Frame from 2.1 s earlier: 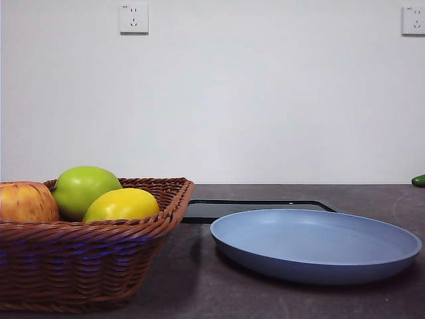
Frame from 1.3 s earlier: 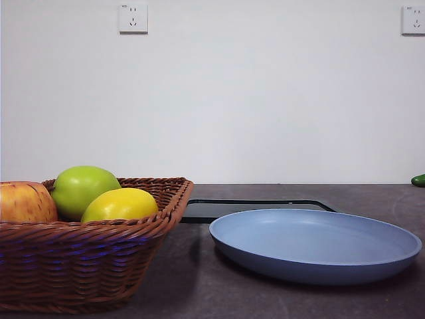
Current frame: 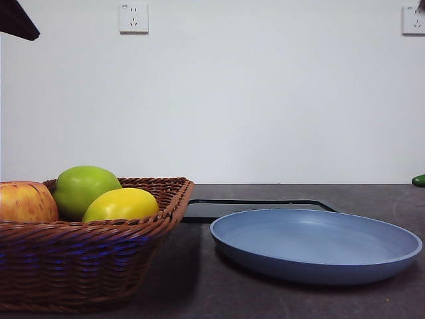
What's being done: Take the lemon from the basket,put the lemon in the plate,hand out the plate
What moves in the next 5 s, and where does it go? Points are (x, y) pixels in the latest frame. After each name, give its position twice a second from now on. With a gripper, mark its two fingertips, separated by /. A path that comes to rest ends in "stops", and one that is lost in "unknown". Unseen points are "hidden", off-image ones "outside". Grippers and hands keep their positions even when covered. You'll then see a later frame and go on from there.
blue plate: (316, 247) (316, 247) (316, 245) (321, 185) (325, 132) (326, 134) (326, 134) (325, 151) (307, 160) (284, 163) (285, 176)
yellow lemon: (121, 213) (121, 213) (121, 213) (121, 213) (121, 213) (121, 213) (121, 213) (160, 93) (212, 82) (263, 127) (291, 158)
left gripper: (35, 39)/(39, 34) (43, 36)/(48, 31) (43, 37)/(48, 30) (33, 57)/(64, 11) (57, 100)/(98, 68) (96, 186)/(141, 178) (101, 217)/(142, 220) (137, 102)/(182, 97) (186, 88)/(236, 80) (233, 129)/(289, 123) (227, 50)/(274, 25)
right gripper: outside (394, 213)/(424, 224) (389, 241)/(401, 242) (395, 181)/(404, 183) (407, 130)/(416, 133) (409, 132)/(418, 135) (409, 132)/(418, 135) (407, 149)/(416, 152) (389, 156)/(398, 159) (366, 158)/(376, 161) (361, 171)/(369, 174)

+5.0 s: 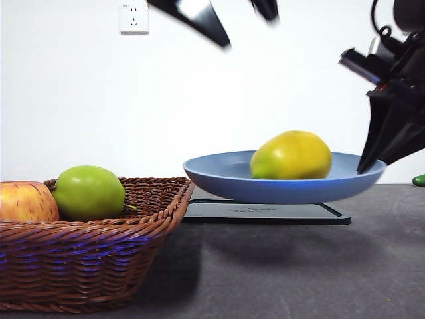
blue plate: (285, 177) (270, 161) (275, 199) stops
yellow lemon: (292, 159) (275, 151) (278, 189) (282, 191) (286, 190) stops
left gripper: (226, 45)/(273, 19) outside outside outside (114, 14)/(119, 11) (54, 14)/(58, 11) (23, 45)/(27, 39) (25, 45)/(29, 38) outside outside outside
right gripper: (361, 172)/(369, 175) (327, 156)/(331, 161) (327, 191)/(340, 200) outside outside outside (384, 53)/(388, 60) (384, 49)/(387, 56) stops

